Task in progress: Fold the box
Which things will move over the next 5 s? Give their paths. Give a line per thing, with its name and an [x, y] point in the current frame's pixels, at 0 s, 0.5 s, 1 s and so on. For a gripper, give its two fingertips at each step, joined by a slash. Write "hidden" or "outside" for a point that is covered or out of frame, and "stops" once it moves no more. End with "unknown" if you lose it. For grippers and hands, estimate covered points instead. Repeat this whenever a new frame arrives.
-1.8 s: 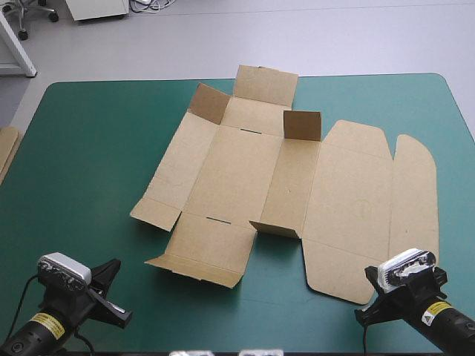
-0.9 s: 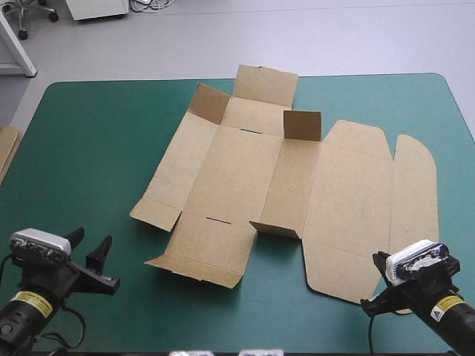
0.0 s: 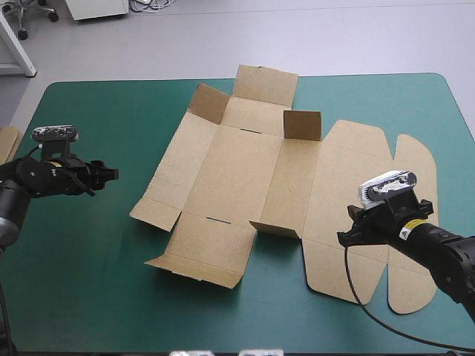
brown cardboard box: [291, 193] [291, 193] [291, 193] [291, 193] [292, 192] [290, 191] [275, 184] [263, 178] [258, 176] [258, 189] [260, 202]
left gripper: [79, 159]/[101, 162] [128, 170]/[129, 178] [157, 178]/[148, 190] [170, 183]/[160, 194] [175, 180]/[169, 187] [175, 168]/[174, 172] [168, 140]/[167, 143] [169, 117]/[168, 121] [184, 107]/[182, 111] [200, 102]/[198, 106] [215, 100]/[212, 104]
right gripper: [348, 209]/[352, 206] [344, 213]/[348, 210] [342, 215]/[346, 212] [342, 216]/[346, 213] [342, 216]/[346, 213] [342, 215]/[346, 212] [343, 208]/[347, 205] [351, 197]/[355, 194] [365, 186]/[370, 183] [382, 183]/[386, 181] [398, 182]/[403, 179]

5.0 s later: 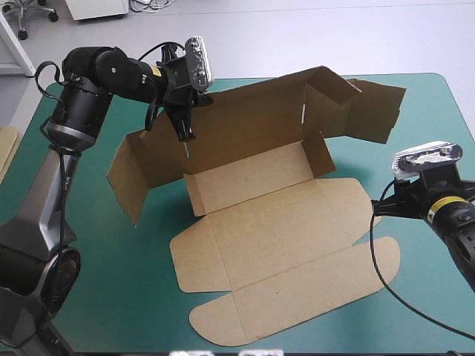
brown cardboard box: [259, 202] [273, 208] [286, 213] [294, 213] [303, 216] [303, 219] [298, 230] stops
left gripper: [213, 99]/[211, 103] [230, 109]/[229, 113] [245, 117]/[245, 121] [249, 117]/[249, 121] [254, 125]/[254, 129] [256, 137]/[256, 141] [255, 149]/[254, 153] stops
right gripper: [396, 181]/[401, 179] [420, 188]/[424, 186] [439, 193]/[444, 191] [438, 190]/[443, 188] [438, 189]/[442, 187] [432, 183]/[436, 181] [429, 181]/[433, 179] [425, 158]/[429, 155] [420, 126]/[424, 123] [415, 91]/[418, 88] [390, 116]/[393, 113]

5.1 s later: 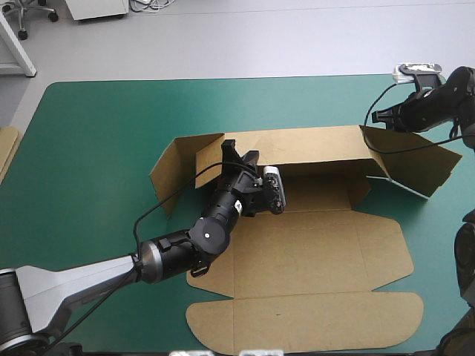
brown cardboard box: [297, 233] [296, 234] [293, 236] [291, 237] [290, 237] [290, 237] [290, 237] [289, 238] [288, 238] [296, 243] [301, 246]
left gripper: [255, 151]/[254, 156] [255, 151]/[255, 156] [255, 151]/[255, 156] [255, 151]/[255, 156] [255, 151]/[255, 156] [255, 151]/[255, 156] [255, 151]/[255, 156] [256, 152]/[255, 156] [256, 152]/[255, 156] [269, 154]/[267, 173] [281, 162]/[290, 188]
right gripper: [386, 122]/[389, 119] [389, 143]/[391, 140] [385, 158]/[387, 155] [377, 180]/[379, 176] [361, 194]/[362, 190] [351, 189]/[352, 185] [345, 181]/[347, 178] [348, 174]/[356, 171] [355, 170]/[362, 168] [354, 171]/[359, 169] [353, 171]/[358, 169]

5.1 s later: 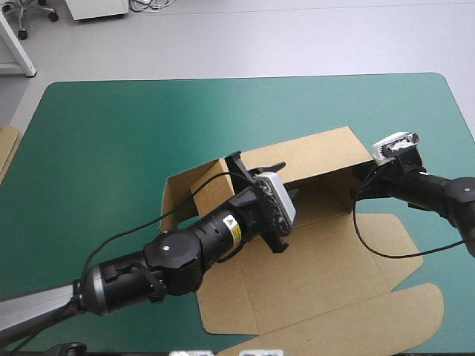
brown cardboard box: [302, 246] [301, 246] [302, 245] [300, 244] [298, 238] [301, 233] [297, 230] [293, 228] [288, 223] stops
left gripper: [284, 165]/[297, 191] [173, 72]/[205, 88] [0, 53]/[42, 59] [0, 117]/[19, 115] [43, 154]/[53, 153] [55, 153]/[59, 153] [58, 153]/[62, 153] stops
right gripper: [353, 171]/[358, 169] [353, 171]/[358, 169] [355, 172]/[360, 170] [357, 172]/[362, 170] [363, 167]/[368, 165] [362, 153]/[367, 152] [345, 139]/[352, 138] [328, 125]/[336, 125] [325, 134]/[338, 135] [319, 140]/[335, 141] [315, 143]/[328, 144]

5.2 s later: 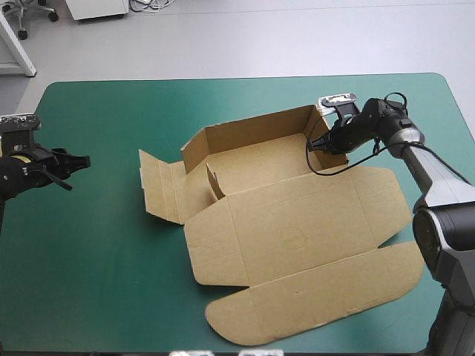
brown cardboard box: [285, 222] [290, 212] [286, 191] [282, 169] [281, 152] [292, 154] [298, 157] [311, 165] [314, 170] [314, 172] [314, 174]
left gripper: [60, 151]/[64, 151] [62, 151]/[65, 151] [89, 147]/[92, 148] [118, 142]/[119, 145] [149, 136]/[150, 140] [192, 125]/[192, 128] [194, 116]/[195, 120] [197, 115]/[198, 120] [209, 105]/[210, 111] [221, 100]/[222, 106] [230, 103]/[230, 109]
right gripper: [315, 145]/[325, 146] [320, 132]/[326, 132] [335, 111]/[340, 111] [349, 90]/[355, 89] [362, 73]/[367, 72] [364, 76]/[370, 75] [367, 77]/[372, 76] [359, 83]/[364, 82] [350, 87]/[355, 86] stops

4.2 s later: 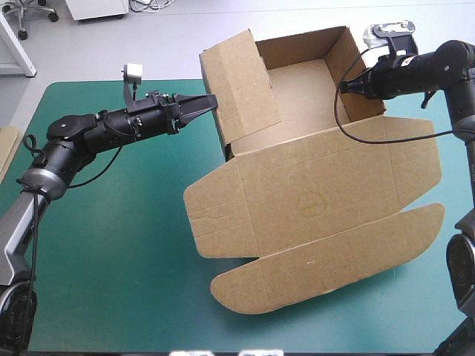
brown cardboard box: [313, 171] [314, 173] [314, 175] [306, 181] [285, 186] [261, 188] [244, 188] [245, 192] [249, 205] stops
left gripper: [216, 98]/[217, 104] [225, 101]/[225, 107] [234, 105]/[234, 111] [234, 111]/[233, 117] [219, 120]/[214, 124] [202, 123]/[191, 126] [189, 121]/[180, 122] [190, 124]/[185, 124] [195, 136]/[190, 137] stops
right gripper: [349, 87]/[354, 86] [350, 88]/[355, 88] [351, 90]/[356, 89] [342, 96]/[347, 95] [324, 104]/[329, 103] [310, 110]/[315, 110] [303, 118]/[308, 118] [304, 123]/[309, 123] [302, 135]/[308, 135] [300, 136]/[305, 136] [298, 134]/[304, 134]

